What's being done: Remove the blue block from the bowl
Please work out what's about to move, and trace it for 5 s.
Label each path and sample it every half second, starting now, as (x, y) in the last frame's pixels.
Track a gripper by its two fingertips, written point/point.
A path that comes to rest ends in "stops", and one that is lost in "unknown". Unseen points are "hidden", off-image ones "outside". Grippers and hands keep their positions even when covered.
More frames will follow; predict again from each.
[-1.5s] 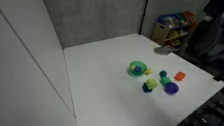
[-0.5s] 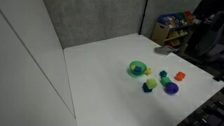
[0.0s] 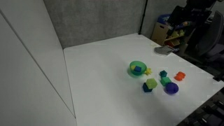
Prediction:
gripper: (186, 37)/(170, 36) (172, 39)/(157, 38) (167, 47)/(154, 48) (165, 50)/(152, 50) (163, 52)/(151, 53) (155, 57)/(144, 59) (151, 58)/(142, 61) (148, 60)/(140, 64) (143, 60)/(136, 63) (142, 62)/(135, 65) (141, 63)/(134, 66)

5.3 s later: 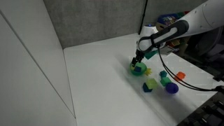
blue block: (138, 70) (137, 70) (137, 70) (136, 69) (135, 68) (135, 67) (135, 64) (136, 61) (136, 57) (136, 55) (145, 54)
gripper: (139, 63)/(134, 67) (138, 64)/(133, 68) (135, 65)/(131, 70) (134, 66)/(131, 71) (133, 66)/(131, 69) (133, 66)/(133, 67) (133, 63)/(133, 63) (134, 58)/(134, 58) (135, 53)/(134, 54) (133, 52)/(132, 52) (139, 52)/(139, 52)

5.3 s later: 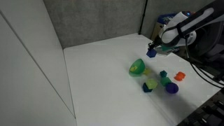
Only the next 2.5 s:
blue block: (152, 53) (162, 58) (153, 68) stops
gripper: (149, 50)/(148, 50) (160, 55)/(160, 55) (166, 56)/(160, 58) (166, 57)/(157, 60) (169, 56)/(160, 59) (174, 52)/(165, 56)

